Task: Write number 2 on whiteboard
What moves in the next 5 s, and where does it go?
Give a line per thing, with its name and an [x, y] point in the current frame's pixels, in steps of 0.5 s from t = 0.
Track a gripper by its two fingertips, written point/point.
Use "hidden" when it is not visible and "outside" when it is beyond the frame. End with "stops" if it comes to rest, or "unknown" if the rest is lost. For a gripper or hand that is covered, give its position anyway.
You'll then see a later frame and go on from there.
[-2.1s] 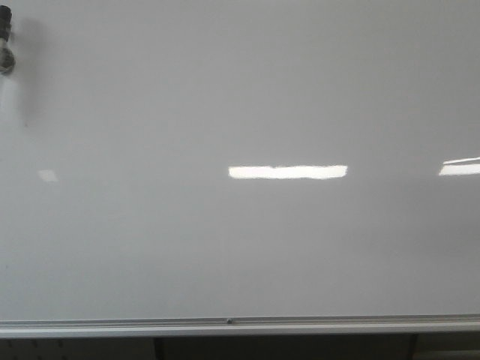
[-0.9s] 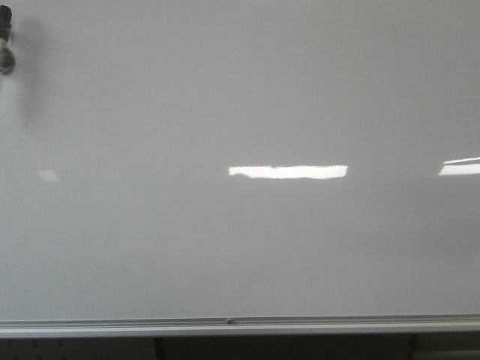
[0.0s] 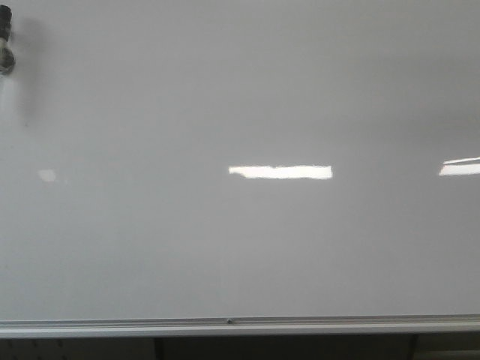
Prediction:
black-tipped marker with taped magnet: [3, 49] [3, 49] [3, 49] [3, 49] [3, 49] [3, 49] [3, 49] hidden [73, 9] [119, 30] [164, 50]
left gripper: outside outside outside outside outside [30, 58]/[28, 97] [29, 61]/[8, 98] outside [59, 64]/[70, 49] [96, 91]/[108, 75] [133, 118]/[146, 100]

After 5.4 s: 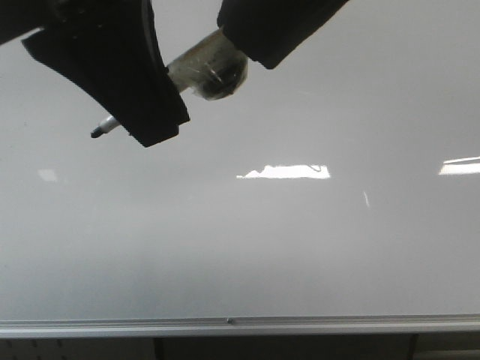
black-tipped marker with taped magnet: [199, 66] [276, 71] [355, 78] [473, 113] [424, 56] [399, 61] [374, 67] [361, 117] [393, 118] [416, 115] [388, 110]
left gripper: [161, 138]/[175, 120] [109, 81]/[120, 62] [59, 27]/[67, 6] outside outside outside outside outside outside outside outside
right gripper: [247, 49]/[233, 31] [320, 53]/[305, 38] [390, 57]/[375, 43] outside [451, 51]/[461, 59] [417, 52]/[428, 65] [383, 54]/[395, 71] [370, 114]/[384, 132] [403, 122]/[416, 140] [464, 120]/[463, 103] [462, 119]/[448, 95]

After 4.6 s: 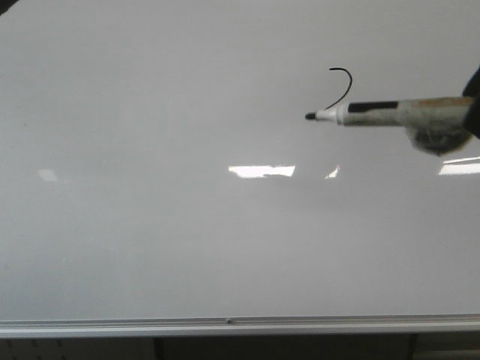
black-tipped marker with taped magnet: [419, 115] [383, 110] [367, 107] [356, 101] [305, 80] hidden hidden hidden hidden hidden [1, 45]
left gripper: outside [285, 151]/[311, 116] [293, 156]/[315, 124] [295, 157]/[312, 130] [251, 127]/[266, 104] outside outside outside outside [18, 64]/[0, 65] [27, 80]/[0, 82]
right gripper: [473, 120]/[469, 97] [460, 119]/[445, 95] [453, 118]/[432, 92] [450, 116]/[429, 90] outside outside outside outside outside outside outside

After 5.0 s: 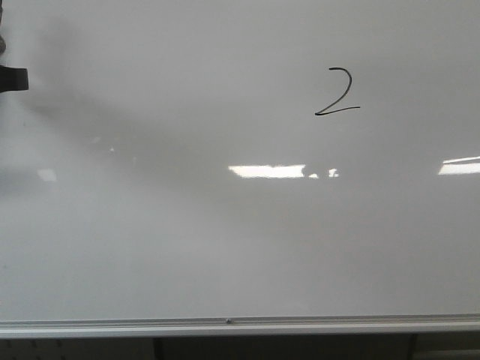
black-tipped marker with taped magnet: [1, 43] [5, 61] [3, 57] stops
left gripper: [26, 79]/[0, 80] [34, 89]/[4, 94] [11, 74]/[0, 78] outside outside outside outside outside outside outside outside

